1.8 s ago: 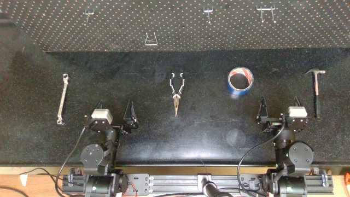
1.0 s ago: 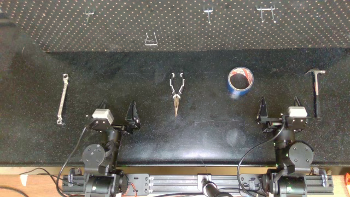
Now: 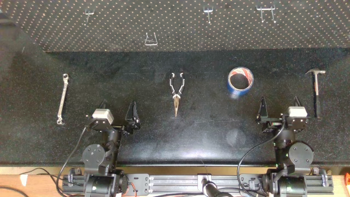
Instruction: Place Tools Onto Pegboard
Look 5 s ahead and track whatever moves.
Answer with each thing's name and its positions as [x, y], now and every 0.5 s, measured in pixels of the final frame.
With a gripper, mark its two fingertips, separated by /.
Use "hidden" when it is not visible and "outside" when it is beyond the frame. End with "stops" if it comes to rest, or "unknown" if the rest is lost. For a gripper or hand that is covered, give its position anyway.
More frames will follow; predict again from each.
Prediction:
silver ring wrench: [63, 99] [63, 99] [63, 99] [65, 100] [82, 58] [91, 45] [96, 37] [99, 31] stops
left gripper: [104, 100]/[134, 100] [88, 99]/[112, 99] [72, 98]/[90, 98] [62, 98]/[70, 97] [80, 57]/[83, 57] [88, 44]/[92, 44] [98, 55]/[114, 55] [114, 67]/[139, 67] [138, 74]/[161, 74] [162, 82]/[184, 82] [170, 82]/[185, 82]

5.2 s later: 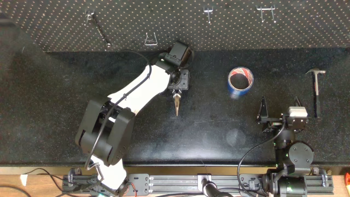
black and white needle-nose pliers: [177, 92] [168, 93] [135, 26] [142, 31] [148, 35] stops
blue tape roll: [240, 81] [240, 81] [240, 81] [240, 81] [240, 81] [240, 81] [240, 81] [240, 81] [239, 79] [223, 31] [224, 31]
left gripper: [171, 82]/[183, 82] [162, 80]/[174, 80] [129, 15]/[142, 13] [131, 24]/[149, 23] [134, 33]/[156, 32] [98, 95]/[129, 94] [103, 100]/[134, 101] stops
right gripper: [263, 96]/[296, 96] [263, 96]/[296, 96] [263, 96]/[296, 96] [263, 96]/[296, 96] [263, 96]/[296, 96] [263, 96]/[296, 96] [263, 96]/[296, 96] [222, 71]/[244, 70] [227, 74]/[234, 74] [212, 32]/[216, 31] [213, 31]/[217, 30]

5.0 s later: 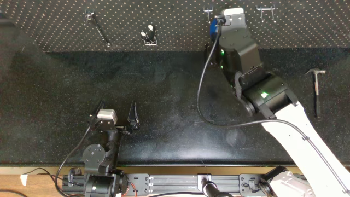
blue tape roll: [224, 31] [214, 21] [208, 21] stops
claw hammer with black grip: [317, 91] [317, 91] [317, 91] [317, 91] [317, 91] [317, 91] [322, 85] [332, 70] [282, 40] [274, 32] [267, 27]
right gripper: [213, 31]/[217, 30] [201, 24]/[205, 23] [194, 34]/[207, 30] [246, 61]/[261, 58] [298, 89]/[315, 86] [313, 94]/[322, 93] [319, 90]/[324, 90] [329, 80]/[334, 80] [282, 52]/[287, 50] [275, 45]/[279, 43] [269, 42]/[276, 40]

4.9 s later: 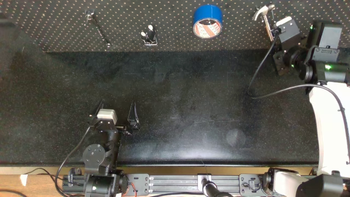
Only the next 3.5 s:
claw hammer with black grip: [269, 29] [262, 22] stops
right gripper: [271, 42]/[275, 41] [264, 42]/[283, 37] [271, 42]/[294, 35] [262, 79]/[296, 74] [266, 94]/[300, 94] [263, 95]/[297, 95] stops

